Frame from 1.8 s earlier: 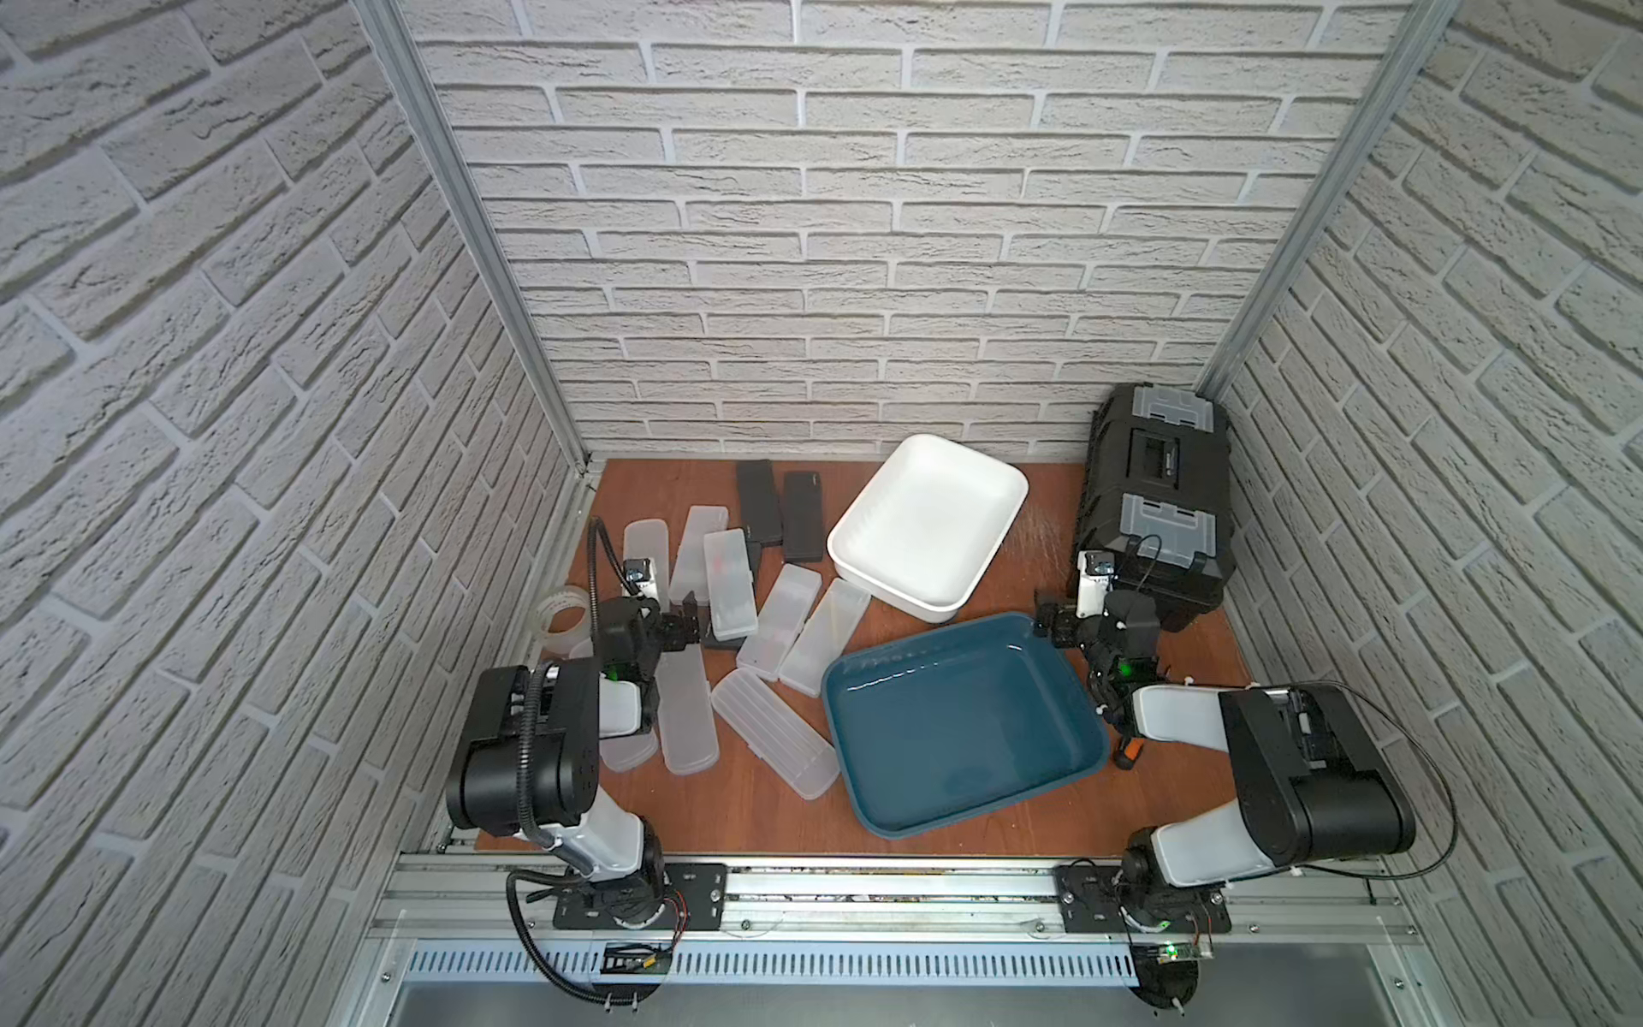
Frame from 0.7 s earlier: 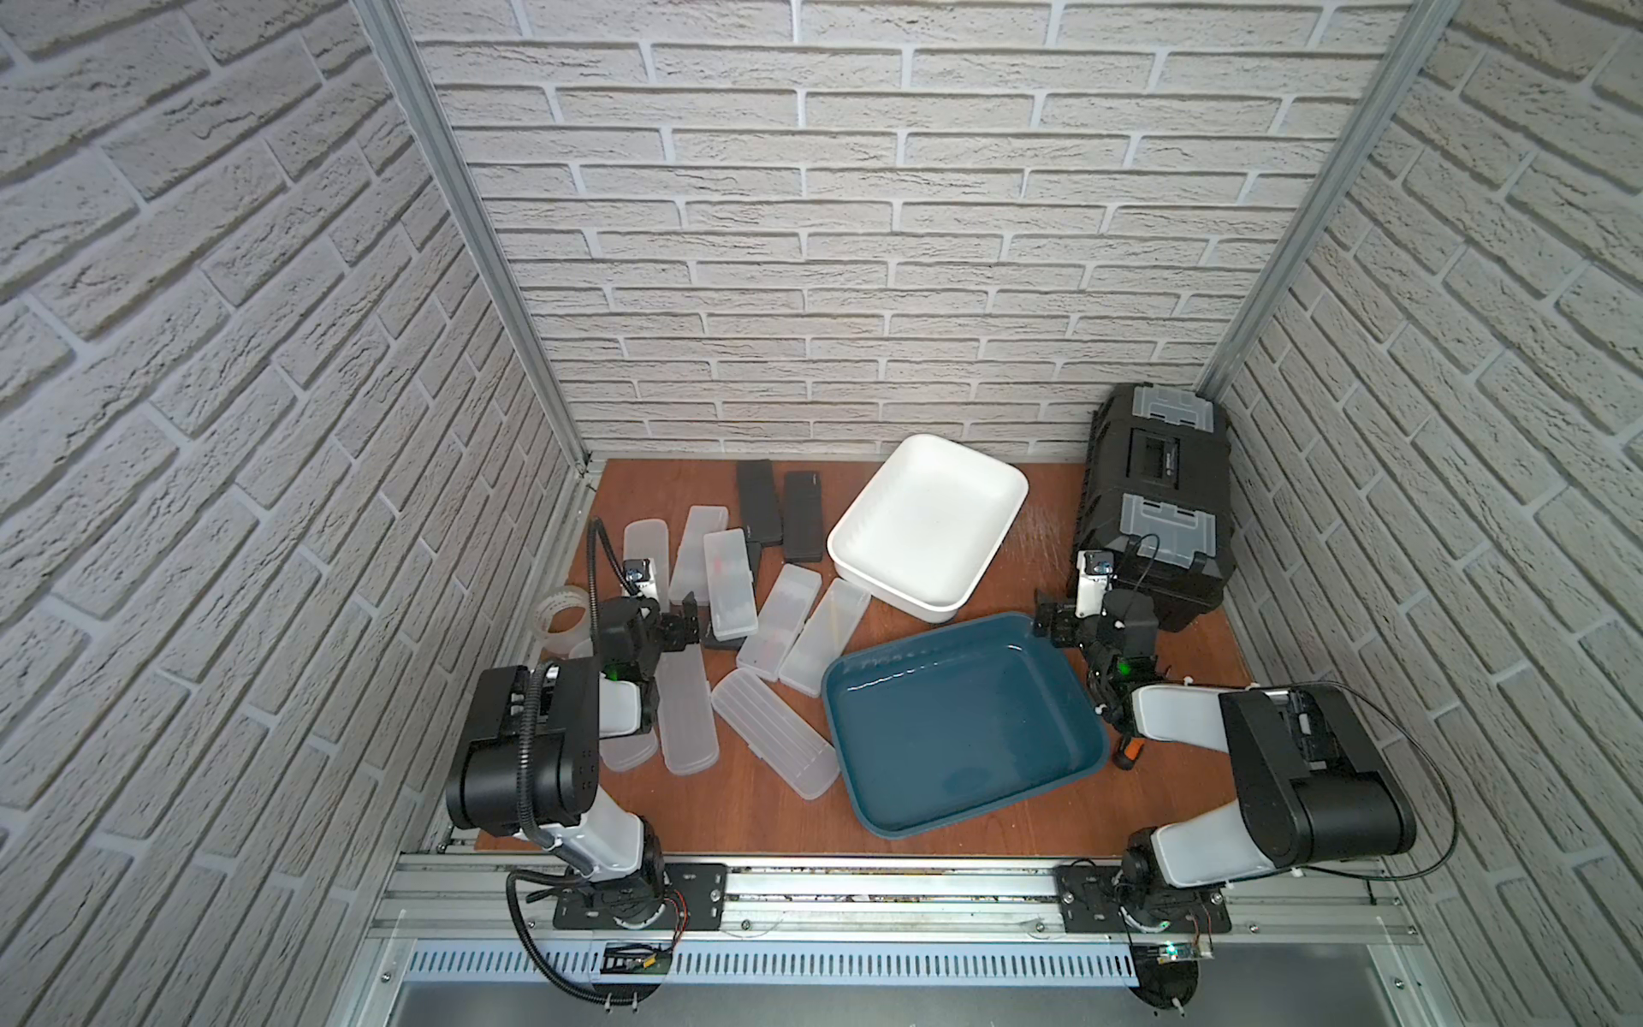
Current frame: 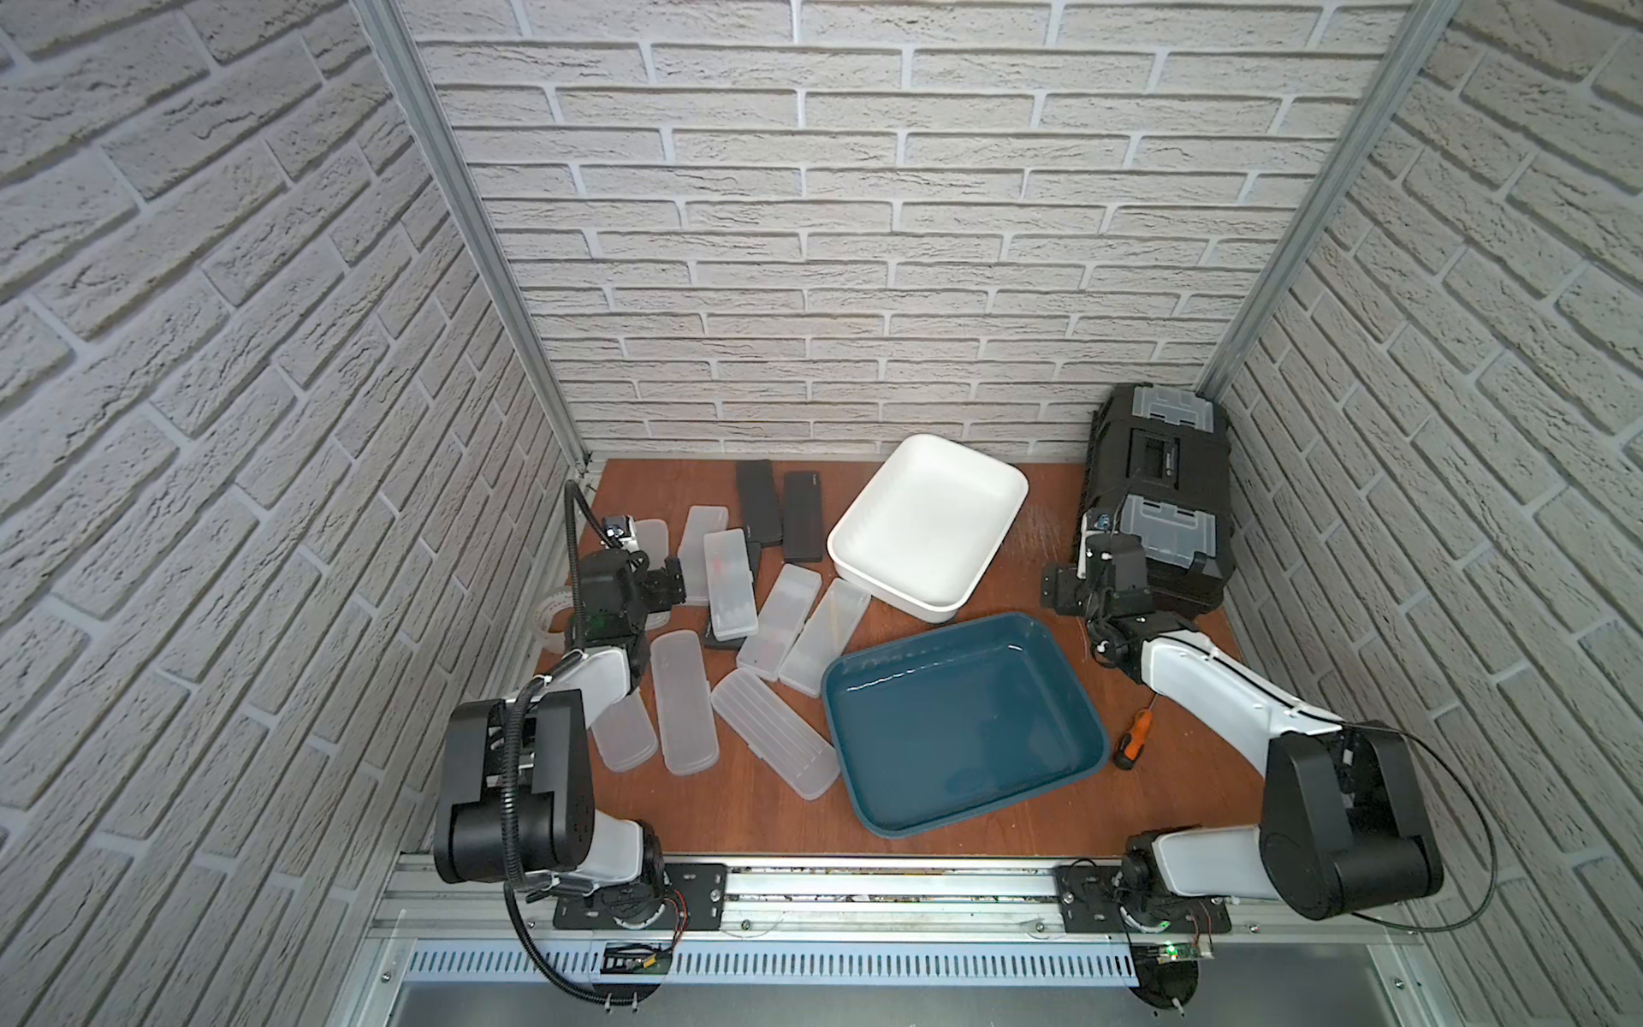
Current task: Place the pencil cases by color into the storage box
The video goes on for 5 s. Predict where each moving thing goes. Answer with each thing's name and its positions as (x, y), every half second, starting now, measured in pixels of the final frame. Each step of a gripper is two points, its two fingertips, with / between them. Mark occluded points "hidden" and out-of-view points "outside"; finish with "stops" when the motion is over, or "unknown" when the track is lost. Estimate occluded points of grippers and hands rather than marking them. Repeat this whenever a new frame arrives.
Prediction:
teal storage box: (963, 721) (963, 721) (963, 721) (963, 721) (963, 721) (963, 721) (960, 705) (947, 673) (940, 659) stops
robot's left gripper: (607, 569)/(669, 561) (585, 509)/(649, 493) (652, 559)/(714, 547) (679, 601)/(741, 591) (688, 599)/(749, 585) (700, 600)/(759, 583) (704, 596)/(762, 577) (704, 595)/(762, 577) (702, 594)/(760, 580) (691, 598)/(749, 591) (707, 601)/(753, 594)
robot's right gripper: (1051, 573)/(1113, 576) (1043, 537)/(1102, 540) (970, 565)/(1017, 559) (944, 649)/(987, 637) (906, 697)/(949, 685) (900, 664)/(941, 656) (921, 630)/(961, 625) (893, 596)/(931, 587) (879, 583)/(914, 570) (929, 563)/(968, 551) (942, 607)/(981, 593)

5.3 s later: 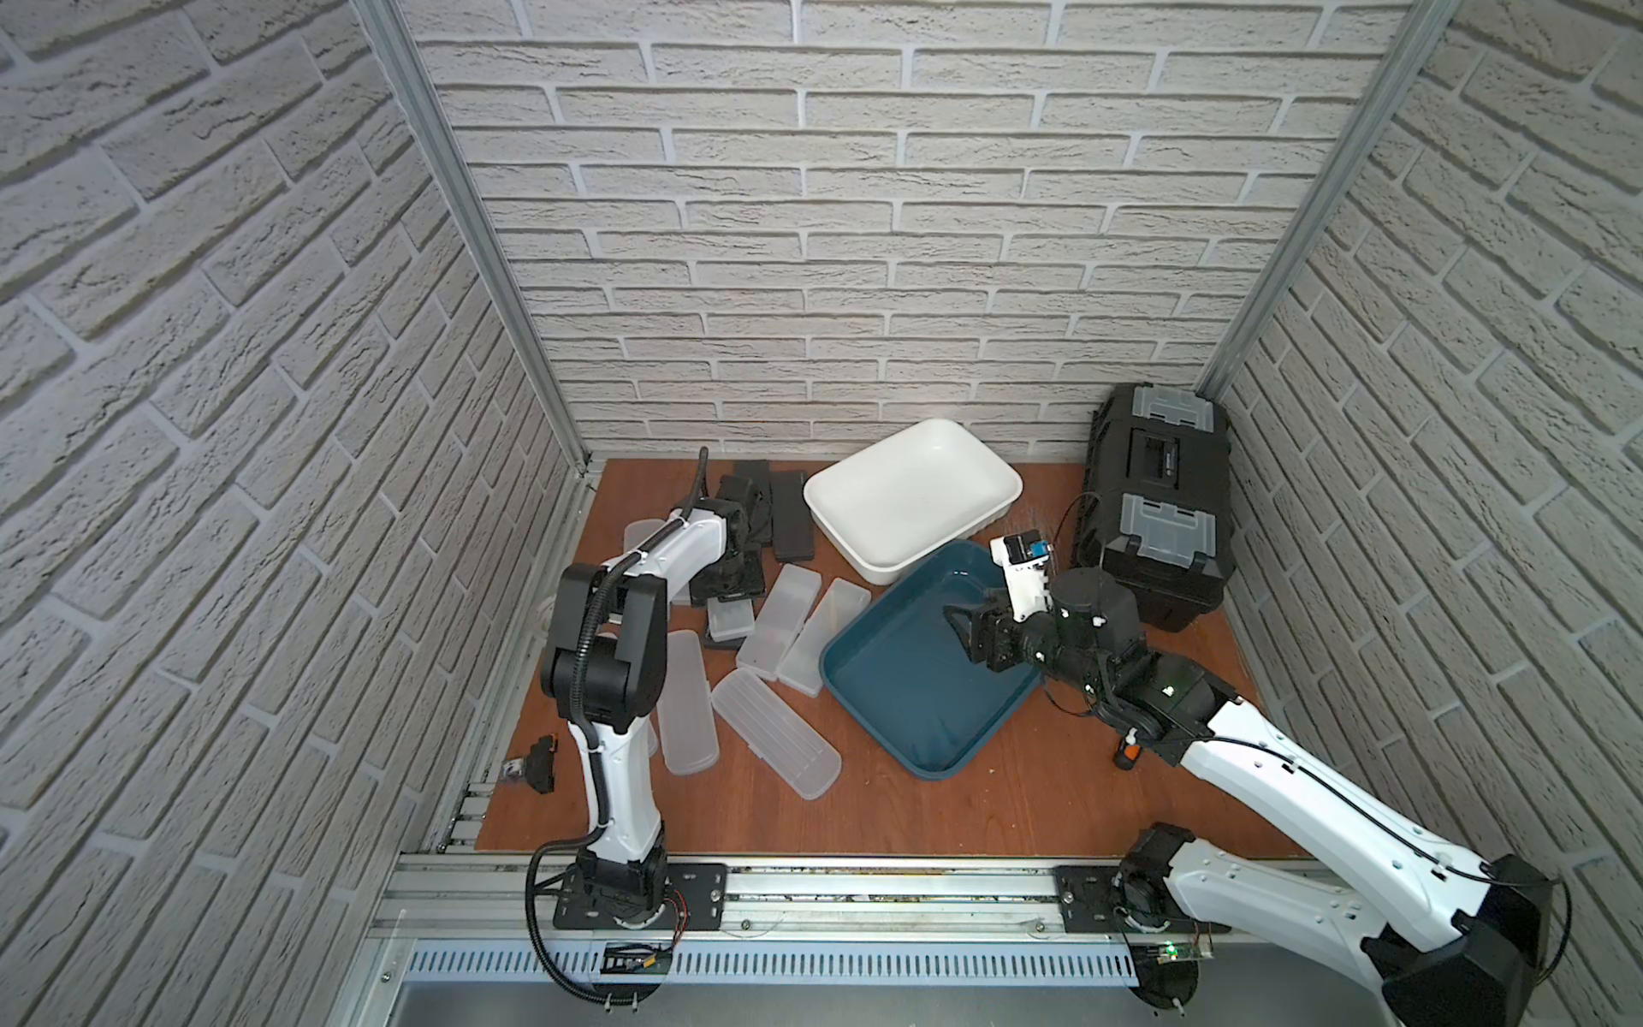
translucent pencil case: (729, 583) (732, 580) (791, 570) (900, 602) (929, 617) stops
robot's left gripper: (709, 603)/(748, 596) (712, 598)/(754, 595) (765, 573)/(809, 583) (871, 591)/(912, 614) (912, 620)/(946, 648) (904, 613)/(936, 639) (900, 612)/(931, 639) (906, 581)/(948, 624) (817, 504)/(876, 532) (652, 563)/(720, 554) (647, 594)/(711, 576)
robot's right gripper: (944, 611)/(983, 597) (946, 613)/(985, 600) (964, 588)/(1006, 576) (1019, 573)/(1064, 566) (1049, 579)/(1094, 573) (1039, 584)/(1083, 575) (1028, 583)/(1072, 574) (1035, 584)/(1079, 573) (1007, 586)/(1048, 567) (770, 715)/(803, 676) (741, 766)/(770, 723)

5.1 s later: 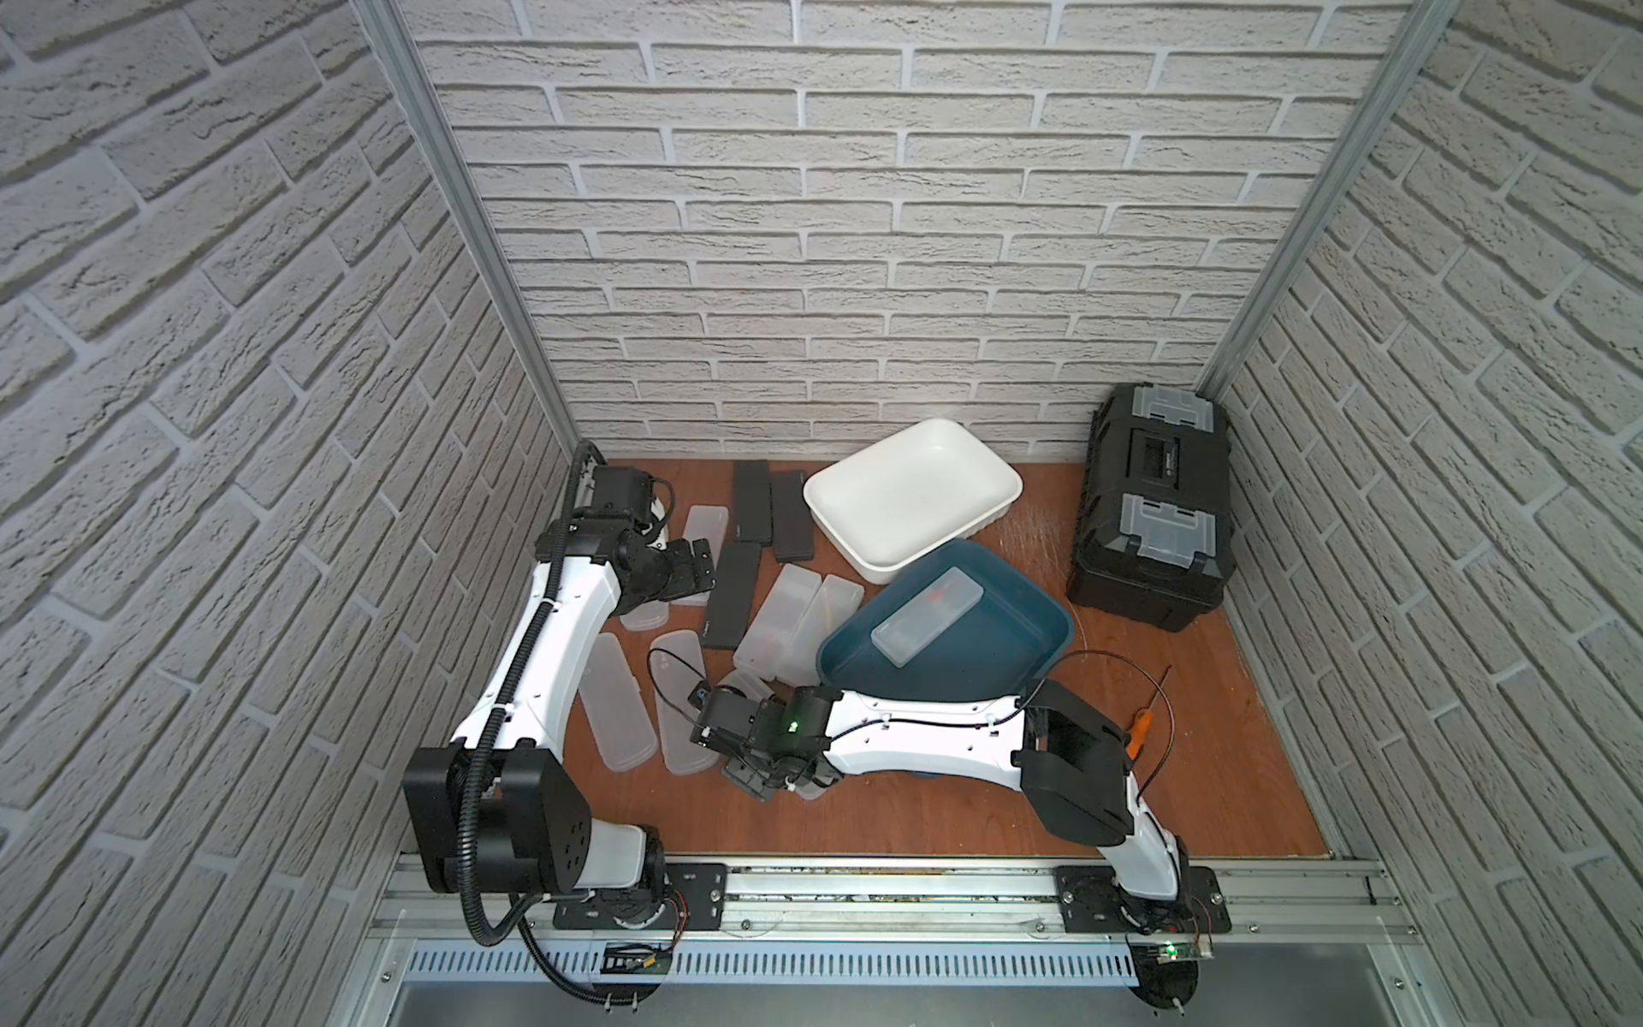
robot's left gripper: (648, 595)/(711, 576) (645, 588)/(707, 568) (640, 583)/(702, 561) (641, 579)/(702, 556) stops

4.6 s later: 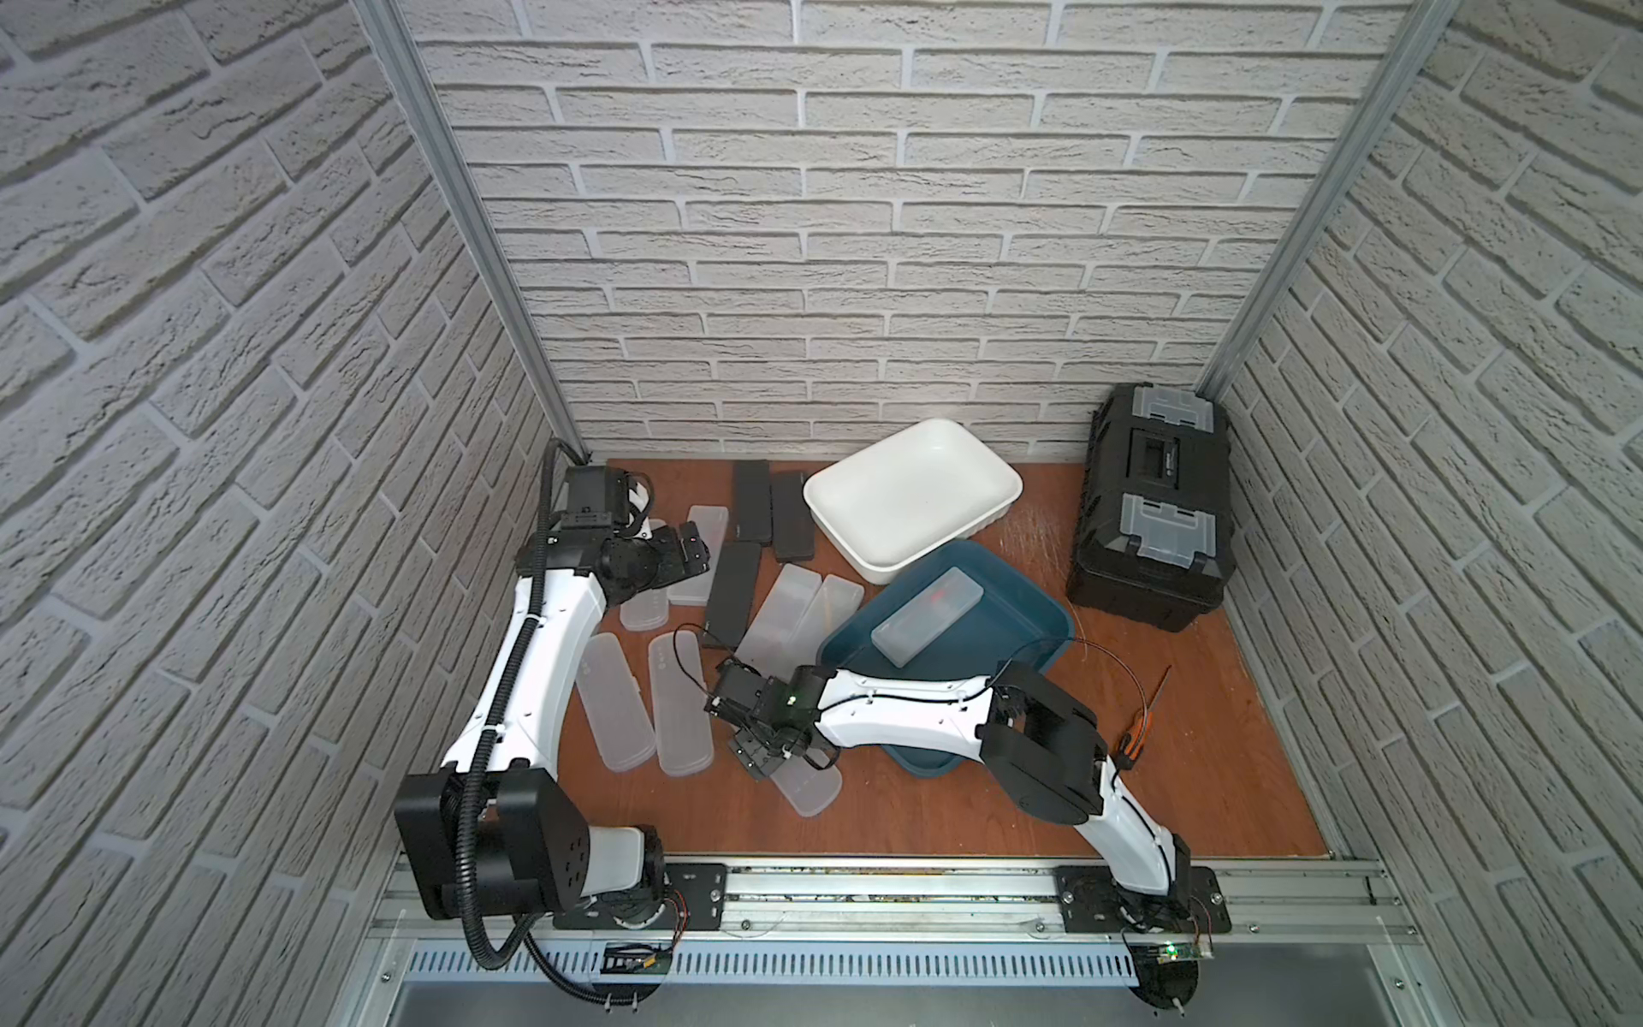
translucent pencil case: (780, 750) (778, 739) (849, 675) (906, 624) (931, 632) (966, 654) (969, 672) (958, 671) (957, 662) stops
robot's right gripper: (750, 751)/(789, 716) (746, 739)/(790, 701) (804, 674)/(854, 644) (877, 593)/(928, 593) (915, 602)/(963, 616) (953, 628)/(1000, 648) (956, 642)/(1001, 665) (936, 643)/(977, 671) (943, 634)/(983, 661) stops

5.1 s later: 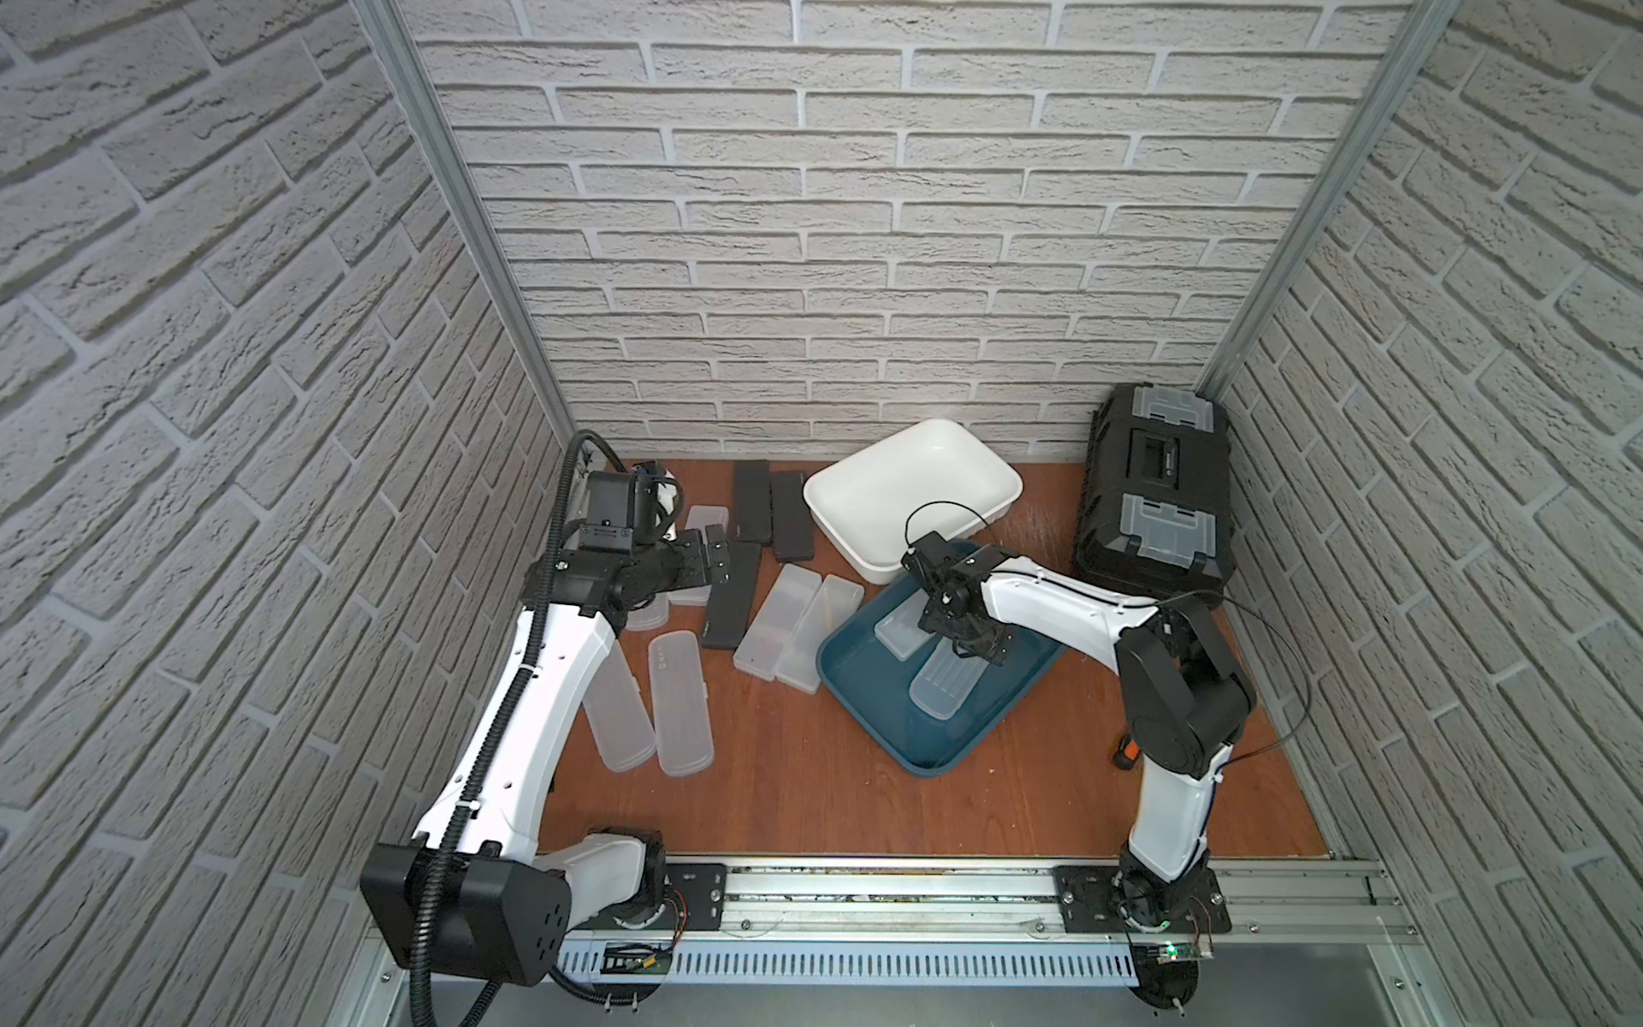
translucent pencil case: (680, 703) (680, 703) (680, 703) (680, 703) (680, 703) (680, 703) (680, 703) (683, 701) (696, 691) (728, 641) (835, 578)
robot's left gripper: (660, 561)/(727, 550) (661, 577)/(730, 572) (708, 597)/(769, 606) (645, 681)/(713, 665) (651, 692)/(711, 668) (642, 683)/(700, 660) (647, 675)/(705, 657) (655, 682)/(706, 664) (663, 678)/(712, 665) (698, 597)/(751, 594) (815, 525)/(861, 537)
robot's right gripper: (946, 625)/(996, 648) (933, 593)/(991, 602) (928, 617)/(979, 596) (903, 648)/(947, 614) (882, 665)/(922, 621) (880, 665)/(920, 621) (877, 667)/(917, 621) (877, 668)/(916, 622) (878, 665)/(918, 621) (899, 633)/(945, 596) (1016, 586)/(1071, 557)

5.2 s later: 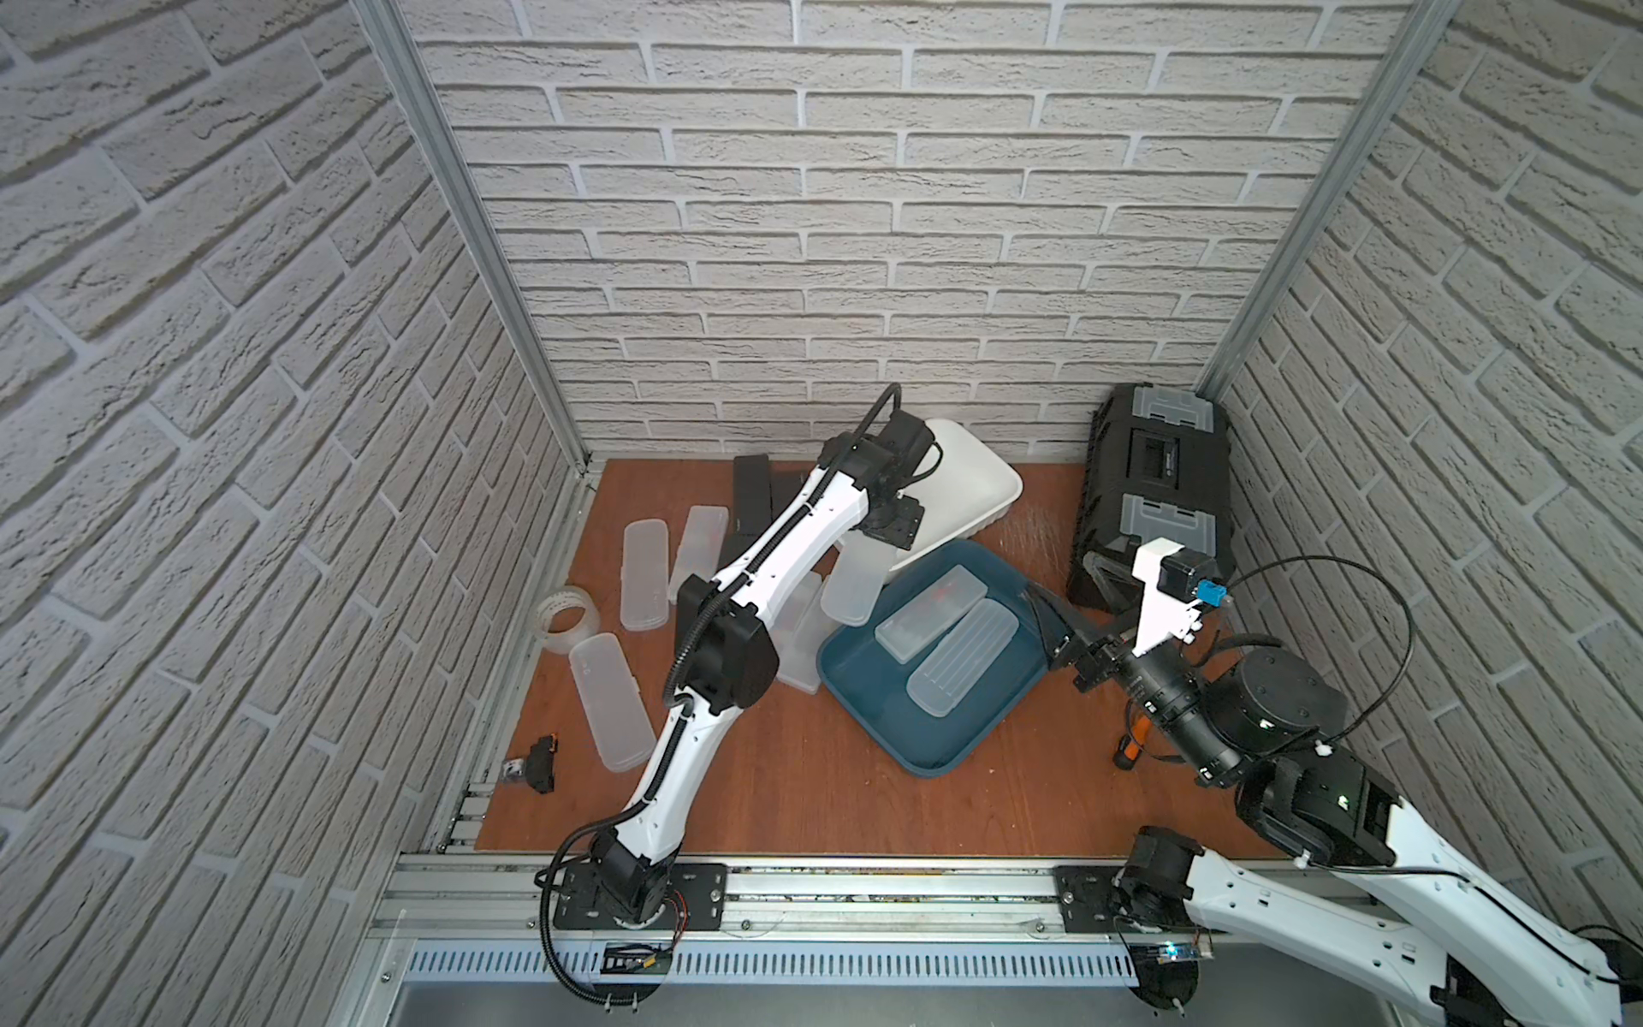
translucent pencil case: (870, 557) (922, 611) (952, 639) (961, 660) stops
robot's left gripper: (858, 520)/(903, 535) (917, 571)/(959, 595) (953, 603)/(994, 630) (966, 623)/(1006, 650) (955, 592)/(1002, 625) (907, 574)/(954, 614) (923, 620)/(971, 664) (930, 637)/(979, 677) (934, 646)/(980, 681) (947, 646)/(988, 678) (972, 656)/(1014, 685)
robot's right gripper: (1023, 584)/(1079, 558) (1021, 589)/(1078, 563) (1017, 597)/(1073, 571) (1012, 603)/(1066, 577) (1008, 605)/(1061, 576) (1003, 605)/(1057, 575) (993, 606)/(1047, 574) (992, 605)/(1046, 574) (987, 603)/(1041, 572) (988, 602)/(1043, 570) (995, 586)/(1055, 558)

